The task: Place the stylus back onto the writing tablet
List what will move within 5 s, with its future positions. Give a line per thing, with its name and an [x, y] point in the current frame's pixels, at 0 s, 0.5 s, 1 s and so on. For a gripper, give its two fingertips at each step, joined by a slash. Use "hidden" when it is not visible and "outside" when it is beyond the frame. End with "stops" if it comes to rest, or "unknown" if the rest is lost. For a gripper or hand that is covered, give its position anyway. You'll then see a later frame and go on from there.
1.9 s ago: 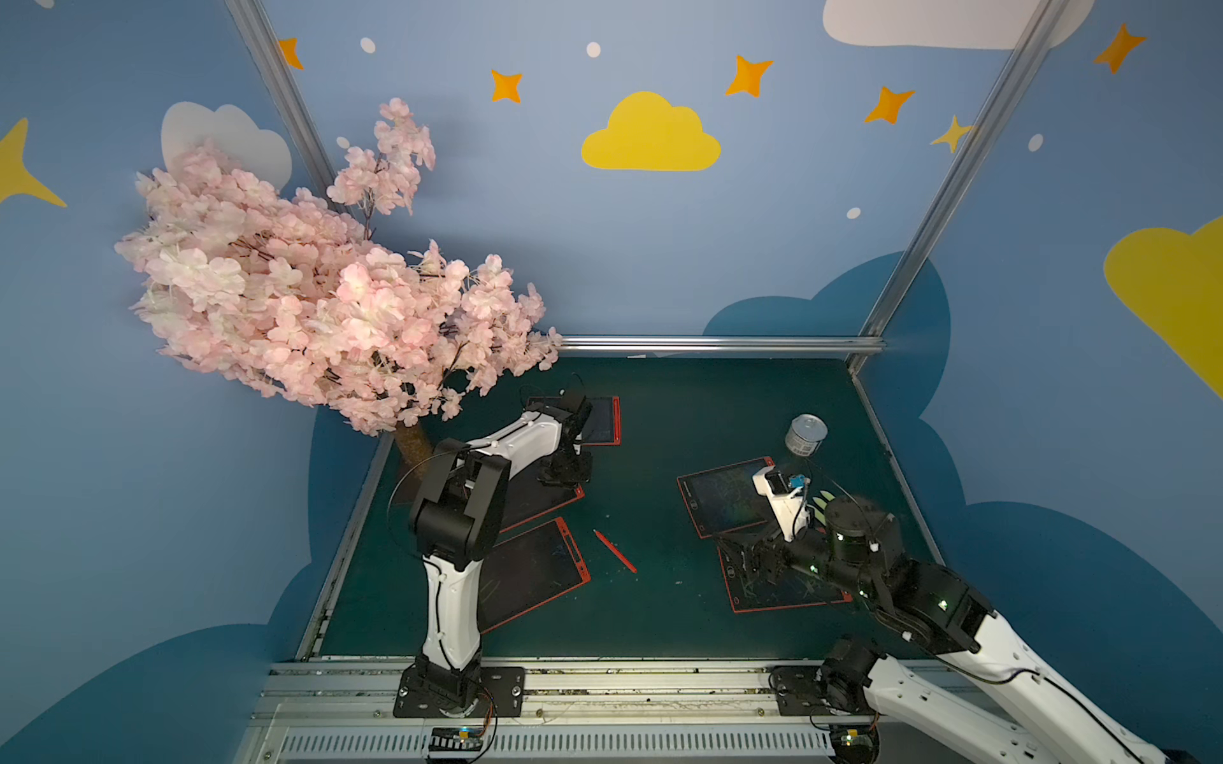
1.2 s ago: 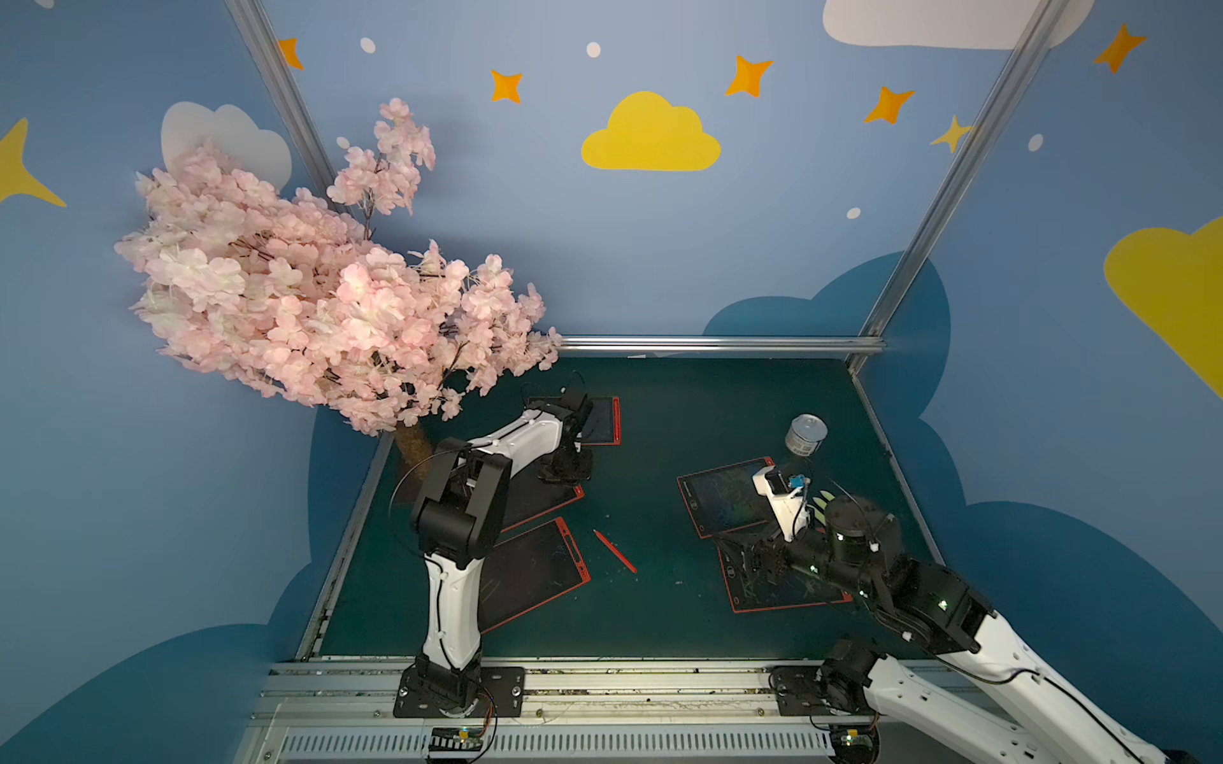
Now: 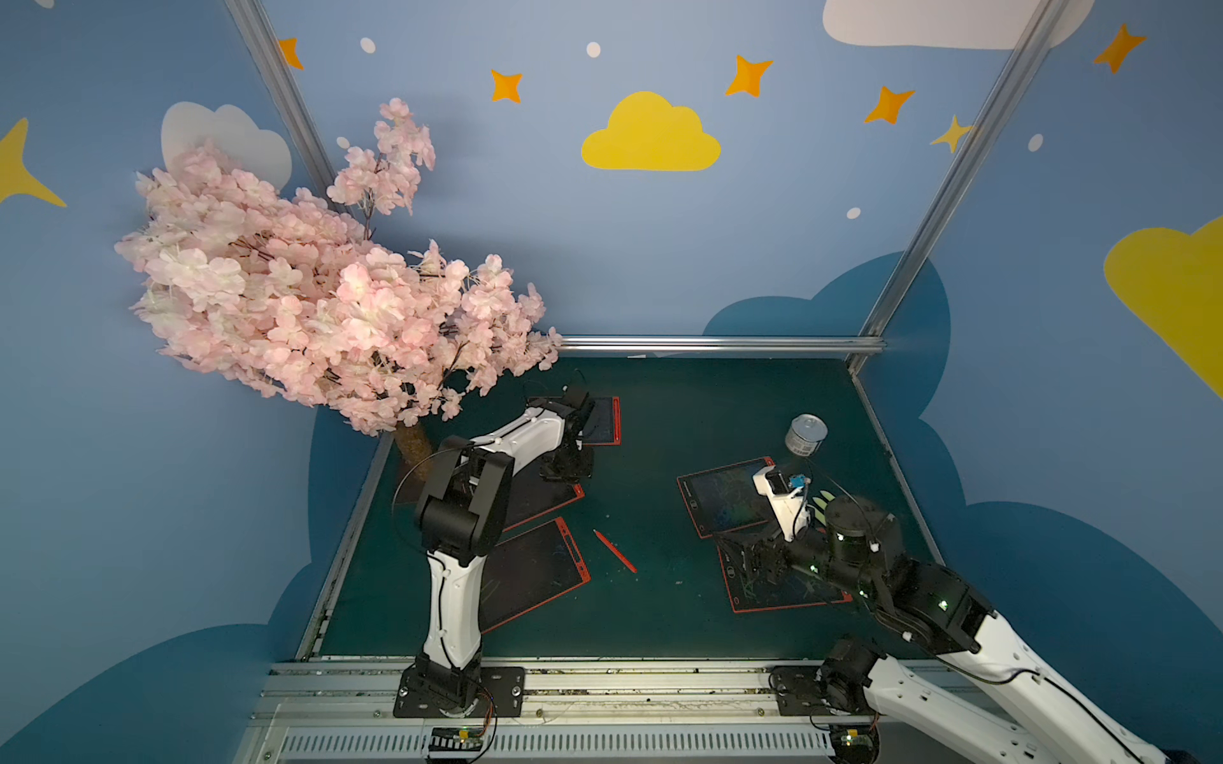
left gripper: [577, 479]/[569, 470] [571, 476]/[564, 466] [564, 464]/[556, 455] [565, 463]/[557, 454] [566, 462]/[558, 453] [566, 462]/[558, 453] [568, 462]/[560, 453] [569, 462]/[562, 453] [581, 465]/[576, 453] [596, 468]/[595, 454] [621, 477]/[619, 463]
right gripper: [728, 567]/[726, 541] [728, 567]/[726, 541] [728, 567]/[726, 541] [728, 567]/[726, 541] [728, 567]/[726, 541] [728, 567]/[726, 541] [728, 567]/[726, 541] [728, 567]/[726, 541] [722, 557]/[721, 531] [716, 544]/[715, 519] [708, 540]/[708, 516]

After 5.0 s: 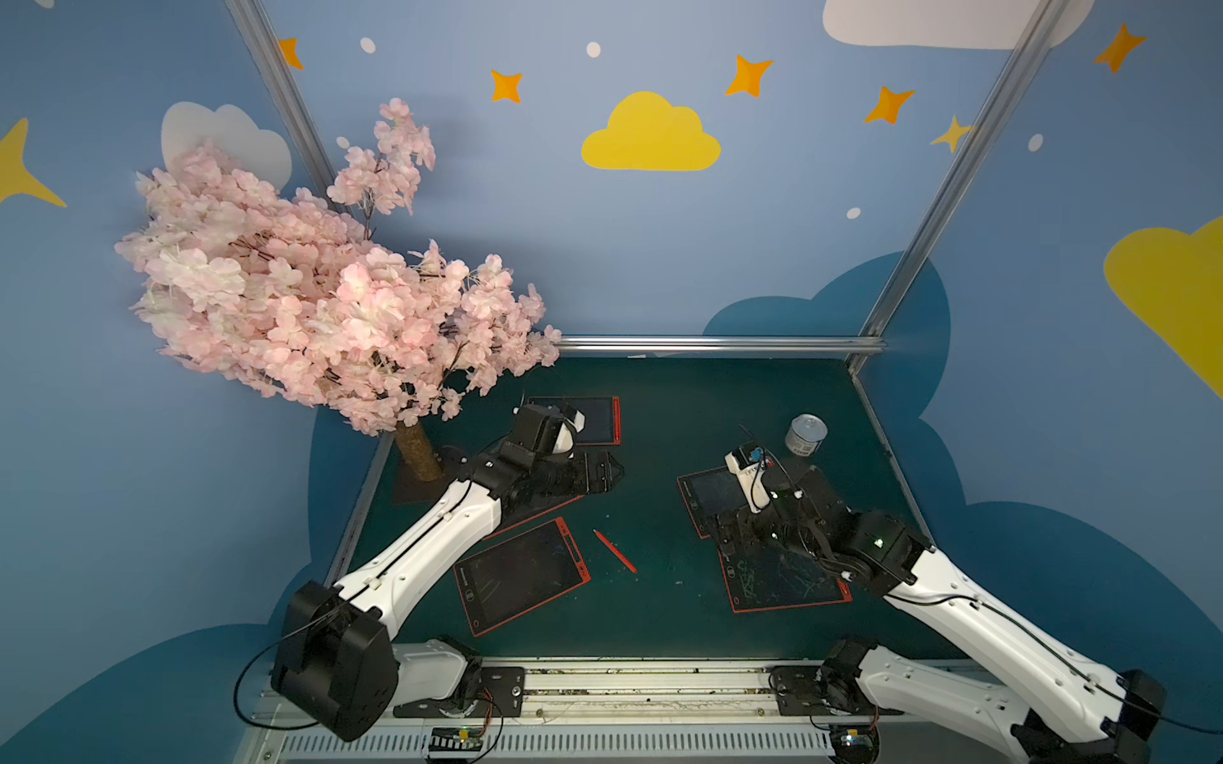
left gripper: [623, 478]/[621, 464] [623, 500]/[625, 486] [619, 525]/[621, 514] [615, 532]/[617, 522] [614, 531]/[616, 521] [615, 531]/[617, 521] stops
right gripper: [707, 541]/[707, 516] [696, 549]/[695, 525] [676, 552]/[674, 533] [649, 558]/[646, 541] [632, 564]/[635, 548] [624, 565]/[635, 552] [622, 566]/[635, 555] stops

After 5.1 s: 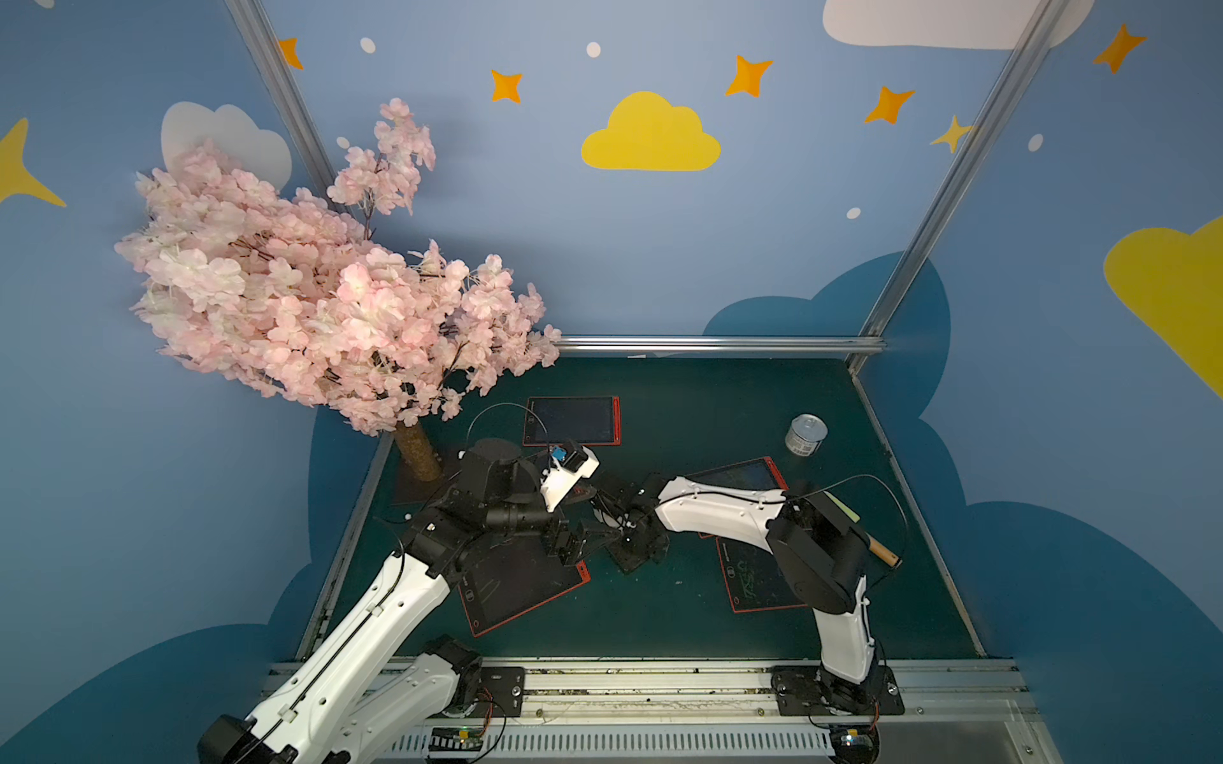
red stylus: hidden hidden hidden hidden hidden [637, 537] [650, 514] [643, 512] stops
left gripper: [617, 541]/[619, 531] [617, 541]/[619, 531] [613, 539]/[615, 529] [605, 533]/[607, 523] [602, 525]/[603, 513] [602, 519]/[602, 508] [604, 516]/[600, 504] [613, 514]/[610, 500] [623, 512]/[618, 496] [631, 510]/[624, 492] [634, 508]/[627, 491]
right gripper: [621, 569]/[631, 562] [623, 569]/[629, 563] [623, 570]/[629, 564] [624, 571]/[629, 565] [631, 569]/[637, 564] [647, 564]/[652, 558] [661, 542]/[665, 537] [655, 540]/[659, 535] [650, 538]/[654, 532] stops

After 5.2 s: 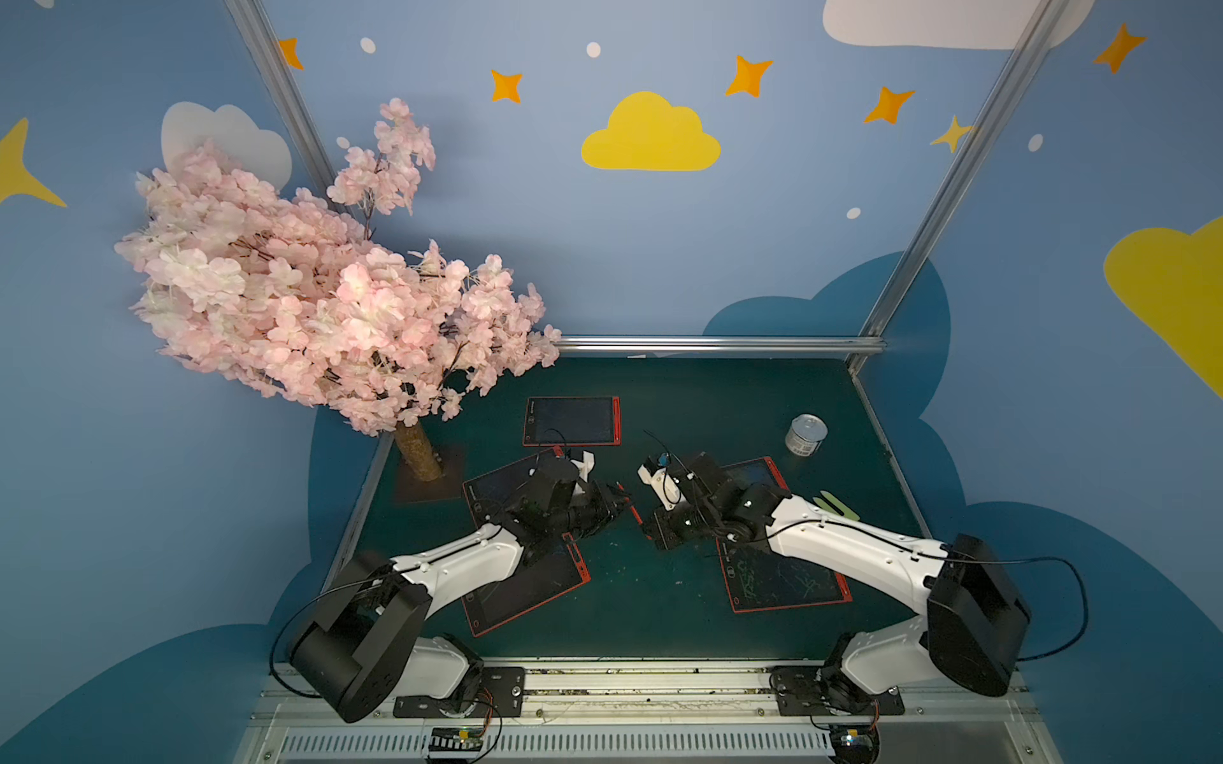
red stylus: [634, 510] [634, 510] [634, 510] [634, 510] [634, 510] [634, 510] [632, 511] [629, 512] [610, 519] [584, 531] [564, 541]
left gripper: [634, 508]/[627, 491] [634, 507]/[628, 494] [634, 506]/[629, 497] [634, 506]/[631, 499] [634, 506]/[631, 499] [634, 506]/[631, 499] [632, 508]/[628, 500] [629, 510]/[625, 502] [611, 519]/[607, 511] [585, 533]/[581, 525] [564, 545]/[561, 537]
right gripper: [644, 535]/[648, 529] [644, 535]/[648, 529] [644, 535]/[648, 529] [644, 535]/[648, 529] [642, 535]/[646, 528] [642, 538]/[644, 523] [642, 537]/[642, 518] [642, 535]/[641, 515] [670, 541]/[672, 510] [700, 550]/[708, 510] [725, 559]/[739, 511]

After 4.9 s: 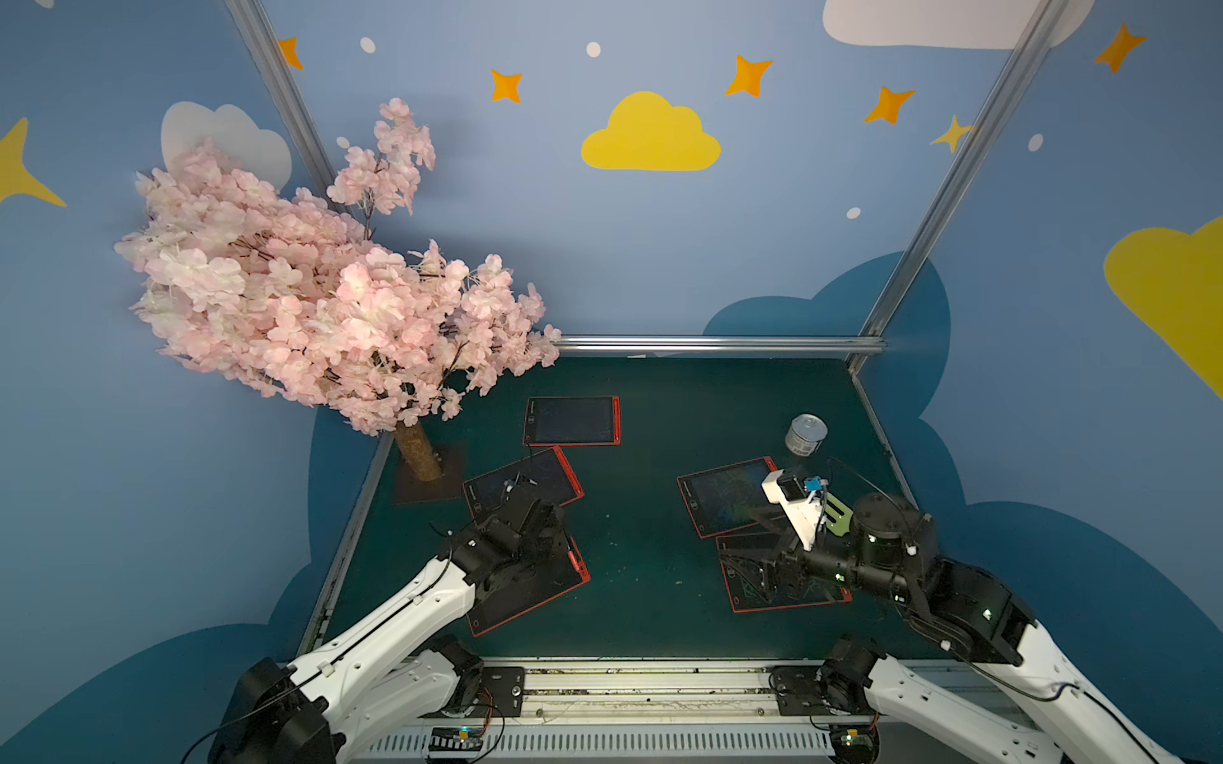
right gripper: [724, 558]/[738, 510] [728, 564]/[747, 517] [732, 571]/[757, 525] [734, 575]/[762, 529] [733, 575]/[762, 529] stops

